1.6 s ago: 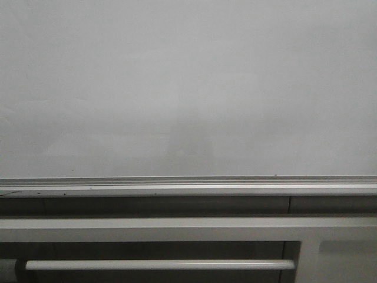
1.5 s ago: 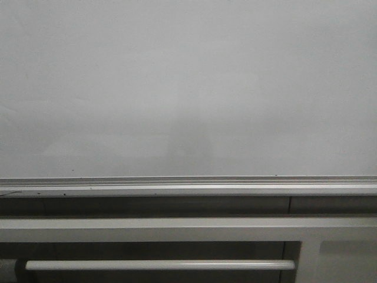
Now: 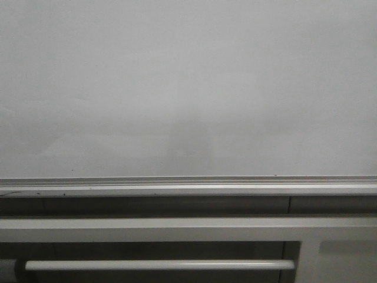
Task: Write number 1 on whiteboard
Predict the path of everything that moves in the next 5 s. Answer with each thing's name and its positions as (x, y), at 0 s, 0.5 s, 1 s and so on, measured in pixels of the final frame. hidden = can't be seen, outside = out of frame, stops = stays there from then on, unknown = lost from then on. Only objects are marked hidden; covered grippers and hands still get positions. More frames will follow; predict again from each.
white marker with black tip: hidden hidden hidden hidden hidden hidden (24, 32) (22, 33) (14, 48) (36, 46) (109, 29)

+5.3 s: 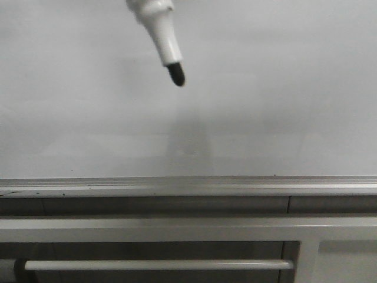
white marker with black tip: (158, 31) (171, 22) hidden hidden hidden hidden hidden hidden hidden (210, 11) (207, 21)

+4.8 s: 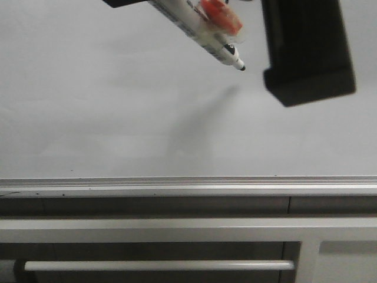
white marker with black tip: (199, 25) (216, 16) hidden hidden hidden hidden hidden hidden hidden hidden hidden

